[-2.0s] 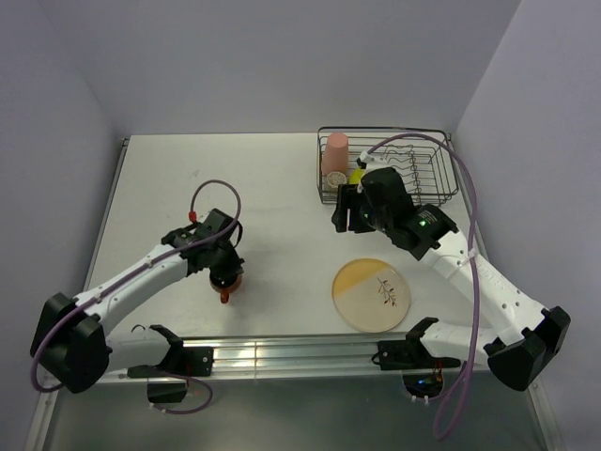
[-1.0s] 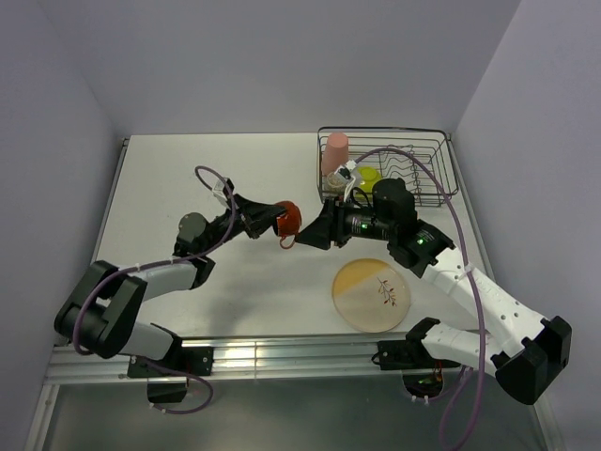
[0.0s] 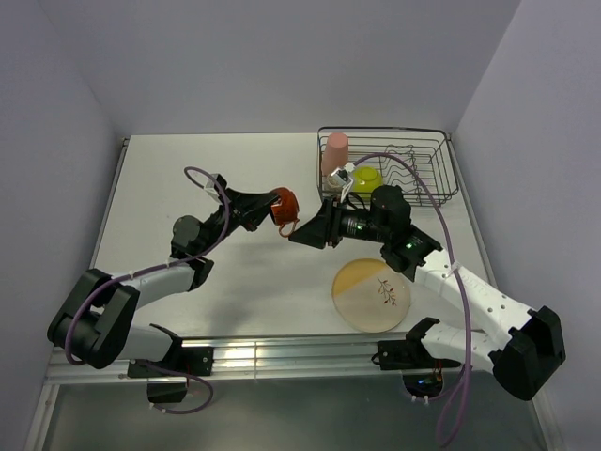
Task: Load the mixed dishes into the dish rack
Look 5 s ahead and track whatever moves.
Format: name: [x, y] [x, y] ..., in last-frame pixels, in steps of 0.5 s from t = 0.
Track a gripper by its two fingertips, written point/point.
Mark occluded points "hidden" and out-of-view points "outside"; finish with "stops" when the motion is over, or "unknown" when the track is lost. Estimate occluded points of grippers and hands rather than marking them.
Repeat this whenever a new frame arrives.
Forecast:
red mug: [285, 208] [284, 203] [284, 200] [294, 198] [307, 196] [368, 160] [407, 156] [436, 159] [442, 156] hidden hidden
robot's left gripper: [278, 195]/[278, 195] [278, 190]/[277, 190] [278, 188]/[278, 188] [279, 186]/[278, 186] [279, 203]/[261, 183] [264, 191]/[267, 179] [289, 245]/[303, 232] [300, 257]/[317, 245] [306, 263]/[324, 252] [307, 264]/[325, 252] [313, 268]/[334, 259]
robot's right gripper: [289, 236]/[295, 233] [287, 234]/[292, 231] [283, 228]/[285, 228] [280, 220]/[281, 220] [292, 222]/[294, 223] [363, 182]/[366, 182] [411, 180]/[414, 180] [435, 183]/[438, 184] [434, 175]/[437, 175] [430, 181]/[433, 181] [426, 187]/[431, 188]

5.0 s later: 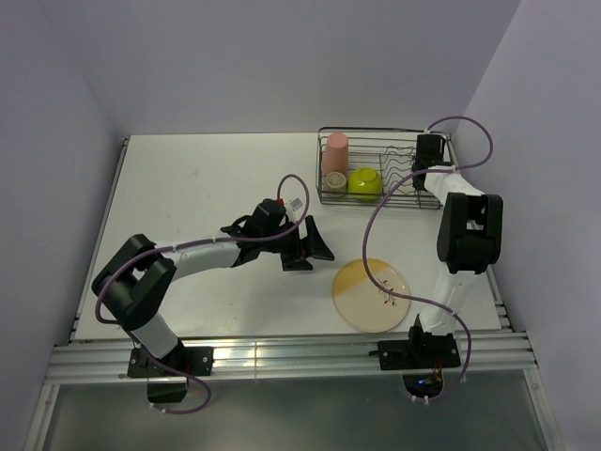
robot's left gripper: [312, 267]/[333, 258] [315, 280]/[338, 272] [315, 279]/[339, 272] [314, 281]/[338, 274] [315, 280]/[339, 274] [318, 279]/[341, 273] [320, 281]/[342, 275] [319, 286]/[340, 281] stops

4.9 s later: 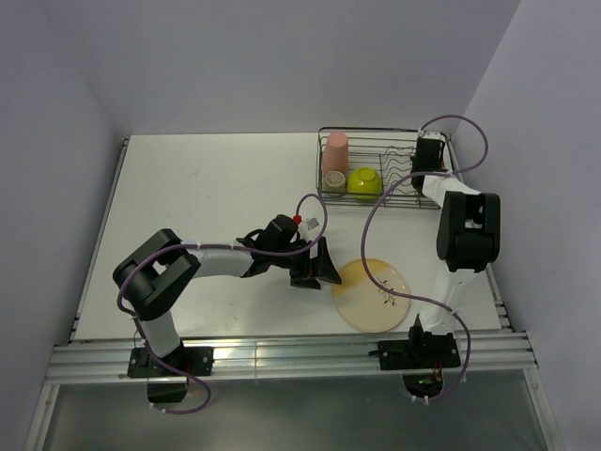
cream and yellow plate: [371, 295] [371, 295] [371, 295] [372, 295] [378, 295] [385, 295] [382, 297] [348, 301] [315, 297] [300, 281] [300, 280]
robot's left gripper: [320, 287]/[340, 281] [319, 288]/[339, 283] [318, 289]/[338, 284] [316, 296]/[338, 292] [333, 294]/[350, 292] [345, 293]/[349, 293] [343, 292]/[343, 292] [306, 292]/[306, 292] [277, 286]/[277, 286] [263, 272]/[263, 272] [263, 273]/[263, 273]
robot's right gripper: [428, 182]/[431, 182] [427, 185]/[430, 186] [425, 186]/[434, 187] [430, 182]/[443, 184] [416, 170]/[430, 173] [413, 179]/[429, 185] [377, 201]/[397, 204] [353, 222]/[370, 221] [341, 241]/[356, 243] [334, 278]/[349, 279] [322, 281]/[338, 286]

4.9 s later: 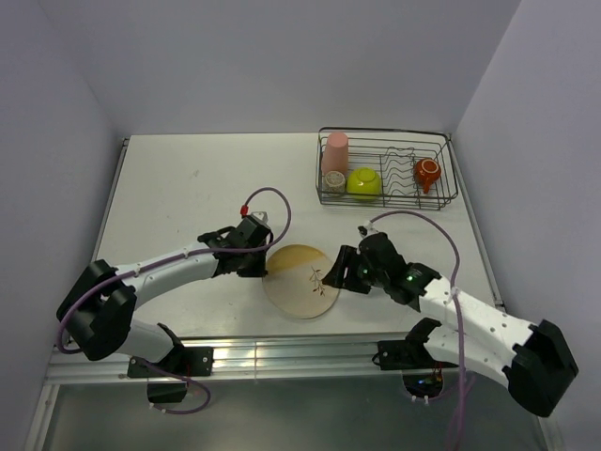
cream and yellow plate: [300, 281] [296, 276] [289, 270] [284, 268] [282, 270] [282, 270] [283, 275] [284, 276] [286, 277] [292, 271] [297, 263]
robot's left gripper: [264, 273]/[264, 273] [259, 267]/[259, 267] [249, 261]/[249, 261] [247, 260]/[247, 260] [245, 264]/[245, 264] [246, 263]/[246, 263] [247, 270]/[247, 270] [246, 278]/[246, 278] [252, 290]/[252, 290] [268, 303]/[268, 303] [272, 287]/[273, 287]
robot's right gripper: [323, 281]/[339, 284] [310, 299]/[327, 306] [301, 310]/[316, 320] [289, 302]/[298, 319] [279, 291]/[281, 310] [292, 283]/[295, 304] [297, 282]/[303, 304] [299, 283]/[306, 297] [308, 282]/[315, 288] [308, 282]/[309, 283] [308, 273]/[311, 273]

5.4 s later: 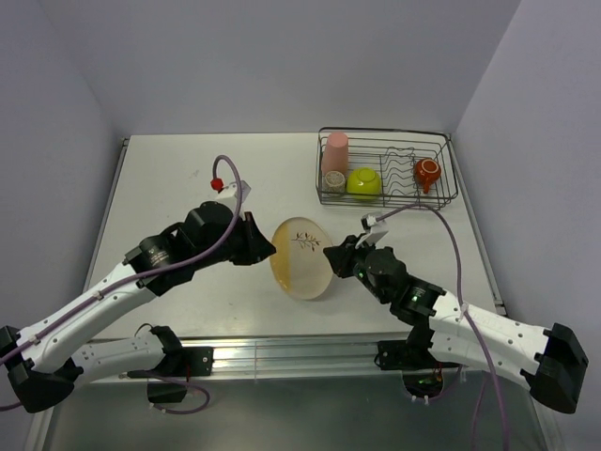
cream and yellow plate: [301, 258] [332, 224] [367, 183] [400, 151] [412, 150] [418, 155] [421, 161] [419, 165] [417, 168] stops
robot's left gripper: [273, 248]/[274, 248] [270, 242]/[270, 242] [274, 246]/[274, 246] [282, 257]/[282, 257] [281, 248]/[281, 248] [270, 231]/[270, 231] [269, 230]/[269, 230] [270, 234]/[270, 234] stops
robot's right gripper: [325, 248]/[328, 248] [350, 225]/[354, 224] [384, 179]/[388, 176] [415, 136]/[418, 132] [410, 135]/[412, 131] [421, 138]/[422, 134] [417, 147]/[418, 143] [414, 153]/[414, 149] stops

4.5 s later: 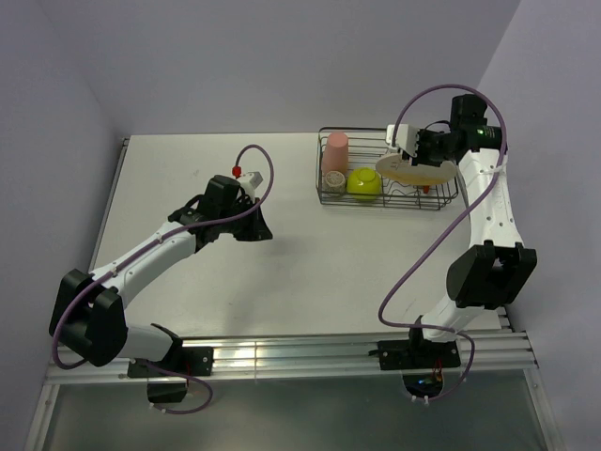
cream and yellow plate: [416, 168] [413, 168] [410, 168] [406, 167] [406, 164] [405, 163] [404, 161] [402, 160] hidden hidden hidden
robot's left gripper: [271, 236]/[271, 236] [271, 236]/[271, 236] [271, 237]/[271, 237] [271, 237]/[271, 237] [270, 238]/[270, 238] [271, 238]/[271, 238] [281, 197]/[291, 195] [293, 184]/[306, 180] [309, 178]/[324, 174] [319, 176]/[335, 173] [326, 178]/[333, 176]
robot's right gripper: [411, 155]/[411, 151] [410, 155]/[411, 150] [404, 155]/[404, 151] [398, 155]/[398, 151] [399, 152]/[399, 148] [399, 149]/[399, 145] [396, 147]/[397, 143] [395, 148]/[396, 144] [395, 146]/[395, 142] [399, 141]/[400, 137] [401, 144]/[401, 140]

